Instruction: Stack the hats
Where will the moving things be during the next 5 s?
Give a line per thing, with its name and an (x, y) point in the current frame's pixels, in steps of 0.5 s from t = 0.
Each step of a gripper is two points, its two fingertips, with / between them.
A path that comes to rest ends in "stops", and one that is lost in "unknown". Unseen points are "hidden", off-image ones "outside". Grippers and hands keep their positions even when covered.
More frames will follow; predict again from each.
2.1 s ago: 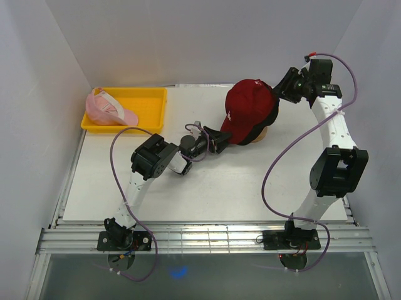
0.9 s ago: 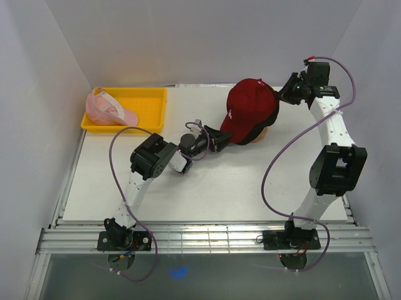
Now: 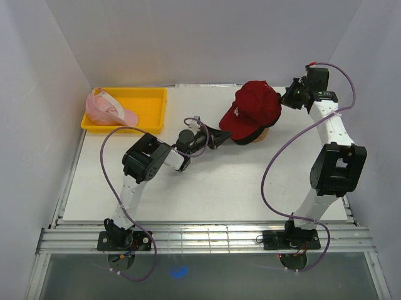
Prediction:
robot's left gripper: (231, 134)/(231, 134) (230, 136)/(230, 136) (230, 138)/(231, 136) (227, 146)/(227, 143) (212, 144)/(213, 142) (211, 134)/(212, 133) (192, 115)/(195, 113) (146, 103)/(153, 96) (116, 127)/(123, 118) (106, 126)/(113, 117) (110, 126)/(116, 118)
robot's right gripper: (280, 102)/(280, 102) (280, 103)/(281, 103) (281, 103)/(281, 104) (280, 107)/(281, 107) (279, 100)/(282, 102) (277, 96)/(284, 101) (276, 88)/(292, 98) (281, 82)/(296, 93) (259, 83)/(277, 88) (211, 106)/(229, 104) (208, 109)/(226, 105)

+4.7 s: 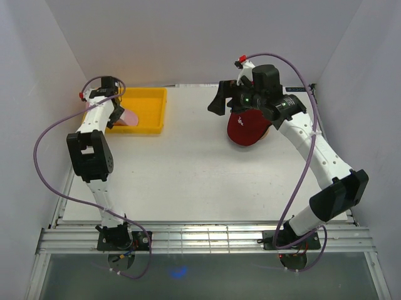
pink cap: (109, 109) (110, 109) (111, 108) (112, 106) (112, 104) stops
robot's left gripper: (109, 128)/(116, 119) (111, 125)/(116, 117) (108, 123)/(114, 113) (115, 124)/(118, 119) (115, 121)/(120, 115) (120, 125)/(125, 116) (118, 118)/(123, 109) (123, 123)/(127, 115) (124, 119)/(126, 116) (122, 117)/(127, 105) (127, 121)/(130, 111)
robot's right gripper: (208, 108)/(226, 104) (210, 110)/(228, 106) (210, 110)/(229, 105) (212, 112)/(231, 108) (213, 114)/(231, 109) (213, 116)/(232, 110) (214, 118)/(232, 112) (214, 118)/(232, 112) (214, 119)/(232, 113) stops

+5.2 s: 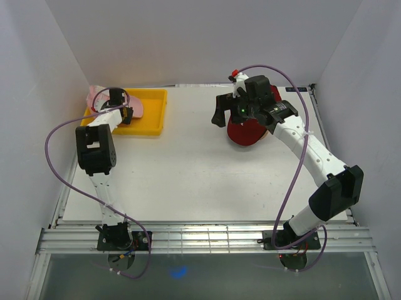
pink cap: (113, 102) (117, 86) (136, 85) (159, 94) (177, 101) (187, 109) (193, 117) (203, 124) (223, 126) (232, 128) (227, 129)
robot's left gripper: (129, 119)/(130, 116) (124, 107)/(124, 107) (126, 100)/(126, 100) (155, 121)/(155, 121) (174, 129)/(174, 129) (185, 136)/(185, 136) (188, 145)/(188, 145) (193, 151)/(193, 151) (195, 145)/(198, 142) (198, 142)/(209, 140) (236, 154)/(252, 155)
robot's right gripper: (212, 121)/(231, 115) (212, 120)/(230, 114) (192, 142)/(209, 128) (190, 140)/(209, 129) (204, 120)/(221, 116) (197, 120)/(215, 117) (202, 115)/(221, 113) (209, 114)/(220, 113) (224, 107)/(224, 107) (237, 110)/(237, 110) (236, 113)/(236, 113)

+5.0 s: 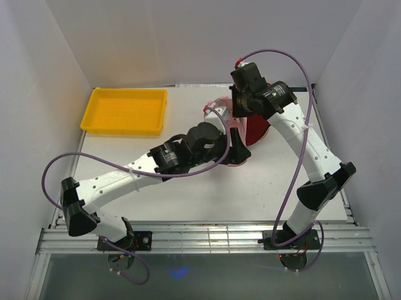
pink cap: (227, 129) (228, 130) (228, 130) (227, 130) (224, 132) (224, 124) (222, 91) (225, 59) (250, 62) (257, 70) (256, 81)
robot's left gripper: (234, 152)/(250, 153) (237, 154)/(255, 154) (237, 151)/(250, 151) (234, 157)/(245, 156) (238, 154)/(238, 154) (219, 140)/(219, 140) (224, 113)/(224, 113) (223, 76)/(223, 76) (234, 68)/(234, 68) (239, 86)/(239, 86) (241, 90)/(241, 90)
robot's right gripper: (236, 113)/(236, 112) (236, 116)/(236, 116) (235, 116)/(236, 116) (235, 115)/(235, 115) (234, 114)/(234, 114) (217, 103)/(241, 103) (245, 77)/(267, 82) (280, 84)/(304, 92) (271, 88)/(294, 95) stops

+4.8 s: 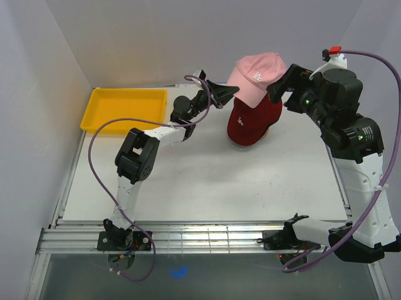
pink cap: (257, 77) (256, 86) (255, 94) (254, 102) (253, 106) (253, 108) stops
robot's left gripper: (239, 88)/(239, 88) (245, 97)/(245, 97) (236, 111)/(236, 111) (232, 115)/(232, 115) (231, 124)/(230, 122) (231, 133)/(230, 130) (232, 132)/(232, 130) (232, 133)/(232, 132) (231, 135)/(231, 134) (230, 137)/(230, 135) (228, 140)/(228, 138)

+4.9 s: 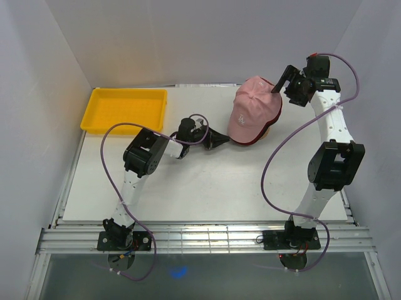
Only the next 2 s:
robot's left gripper: (228, 139)/(229, 138) (228, 140)/(228, 140) (224, 140)/(224, 140) (225, 133)/(225, 133) (209, 123)/(212, 122)
robot's right gripper: (273, 91)/(290, 101) (274, 90)/(290, 100) (274, 90)/(291, 100) (277, 87)/(293, 97) (281, 96)/(298, 105)

